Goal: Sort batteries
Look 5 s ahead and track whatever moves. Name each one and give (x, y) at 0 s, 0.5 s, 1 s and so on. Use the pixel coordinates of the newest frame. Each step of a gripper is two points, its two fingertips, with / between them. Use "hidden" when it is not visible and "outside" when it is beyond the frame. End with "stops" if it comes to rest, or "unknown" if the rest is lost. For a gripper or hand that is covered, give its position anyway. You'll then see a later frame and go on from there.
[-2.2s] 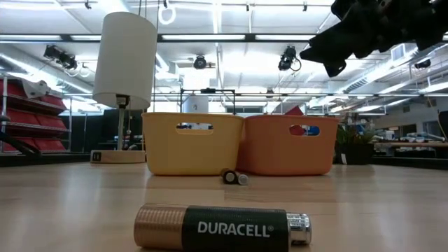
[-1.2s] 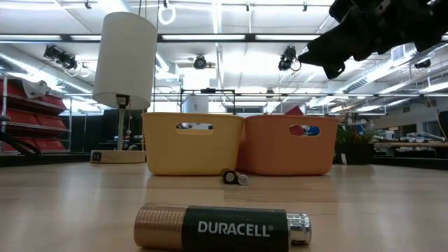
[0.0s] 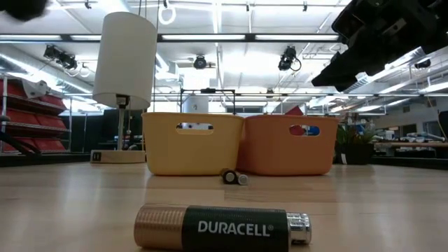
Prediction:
robot's left gripper: outside (134, 88)/(138, 88) (203, 114)/(207, 113) (194, 116)/(204, 115) (148, 97)/(158, 97) outside outside outside outside outside outside
robot's right gripper: (322, 74)/(315, 81) (325, 86)/(317, 90) (324, 85)/(317, 90) (323, 91)/(317, 95) (331, 77)/(324, 85) (364, 27)/(348, 42) (359, 30)/(345, 45) (358, 34)/(345, 49) (367, 35)/(352, 50) stops

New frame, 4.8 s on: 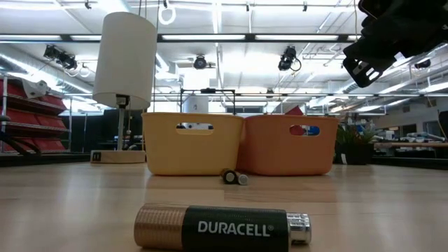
red ribbon strip: hidden hidden hidden hidden (31, 20) (23, 10) hidden hidden hidden hidden hidden
robot's right gripper: (363, 34)/(349, 50) (364, 35)/(350, 50) (363, 31)/(349, 47) (363, 30)/(348, 46) (363, 40)/(349, 55) (363, 41)/(350, 57) (365, 46)/(352, 62) (368, 54)/(355, 68) stops

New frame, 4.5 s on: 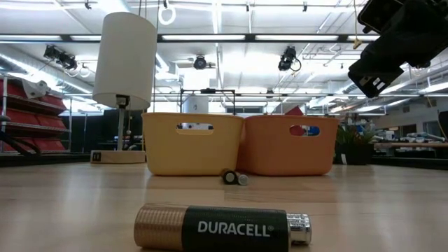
yellow plastic basket: (193, 143) (193, 143) (193, 143) (193, 143) (193, 143) (193, 143) (193, 143) (193, 143) (195, 143) (196, 143) (203, 144)
small silver battery: hidden hidden hidden hidden hidden hidden hidden (32, 169) (61, 167) (86, 166) (90, 157)
robot's left gripper: outside outside outside outside outside outside outside (27, 148)/(40, 155) (70, 146)/(67, 153) (88, 173)/(79, 178) (101, 169)/(100, 170)
robot's right gripper: (368, 53)/(355, 67) (368, 53)/(355, 67) (367, 53)/(354, 68) (367, 55)/(354, 69) (364, 56)/(352, 70) (365, 58)/(353, 72) (365, 57)/(353, 71) (363, 54)/(352, 69) (365, 58)/(353, 71) (368, 66)/(356, 79) (368, 70)/(356, 82)

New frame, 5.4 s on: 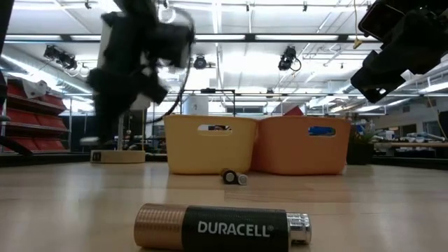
yellow plastic basket: (210, 144) (210, 144) (210, 144) (210, 144) (210, 144) (210, 144) (206, 144) (200, 144) stops
orange plastic basket: (299, 145) (299, 145) (299, 145) (299, 145) (299, 145) (300, 145) (297, 145) (293, 145) (293, 145) (296, 145) (308, 145)
small silver battery: (94, 141) (212, 116) (286, 103) (276, 113) hidden hidden hidden hidden hidden hidden hidden
robot's left gripper: (103, 143)/(103, 143) (262, 48)/(263, 47) (284, 102)/(288, 100) (276, 110)/(278, 109) (282, 117)/(285, 116) (271, 114)/(277, 112) (235, 43)/(237, 41) (217, 46)/(219, 45) (208, 13)/(210, 10) (203, 37)/(202, 34) (200, 39)/(200, 37)
robot's right gripper: (370, 70)/(357, 82) (365, 62)/(353, 75) (376, 77)/(363, 89) (327, 100)/(326, 105) (329, 130)/(332, 132) (329, 148)/(331, 151) (304, 117)/(304, 122) (277, 76)/(277, 81) (270, 41)/(265, 50) (238, 107)/(237, 114) (206, 92)/(216, 97)

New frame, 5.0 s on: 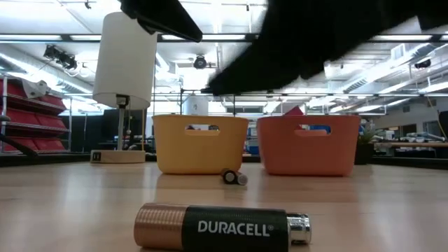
black and copper battery: (228, 176) (228, 176) (228, 176) (228, 176) (228, 176) (217, 172) hidden hidden hidden hidden hidden
black and silver battery: (240, 178) (240, 178) (240, 178) (240, 178) (257, 177) (258, 175) (255, 174) (252, 172) (248, 171) stops
robot's left gripper: (200, 39)/(200, 37) (183, 37)/(183, 36) (164, 19)/(164, 17) (150, 38)/(149, 37) (153, 49)/(153, 49) (154, 50)/(154, 50) (152, 51)/(152, 51) (154, 49)/(154, 49) (158, 58)/(158, 57) (160, 64)/(160, 64) (174, 51)/(174, 50)
robot's right gripper: (206, 92)/(216, 97) (294, 29)/(288, 59) (238, 125)/(258, 137) (204, 156)/(228, 158) (220, 179)/(235, 179) (217, 180)/(220, 181) (196, 88)/(199, 91) (202, 82)/(206, 85) (199, 77)/(213, 87) (242, 55)/(251, 77) (296, 135)/(305, 143)

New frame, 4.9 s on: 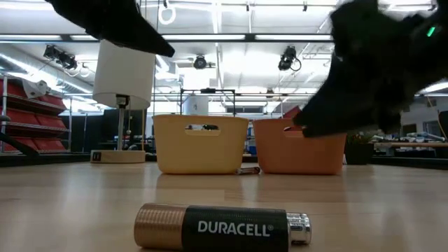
black and silver battery: (248, 171) (248, 171) (248, 171) (248, 171) (248, 171) hidden hidden hidden hidden hidden (204, 179)
robot's left gripper: (173, 53)/(173, 53) (174, 52)/(174, 51) (170, 61)/(170, 60) (167, 66)/(167, 65) (168, 72)/(168, 72) (169, 76)/(170, 76) (169, 82)/(169, 82) (170, 80)/(171, 81) (171, 79)/(172, 79) (172, 78)/(173, 78) (118, 123)/(109, 122)
robot's right gripper: (295, 123)/(304, 132) (290, 141)/(299, 144) (279, 144)/(288, 145) (312, 150)/(317, 159) (315, 195)/(318, 188) (249, 179)/(267, 177) (238, 176)/(262, 169) (235, 176)/(256, 172) (240, 175)/(252, 173) (238, 138)/(243, 141) (221, 102)/(226, 114)

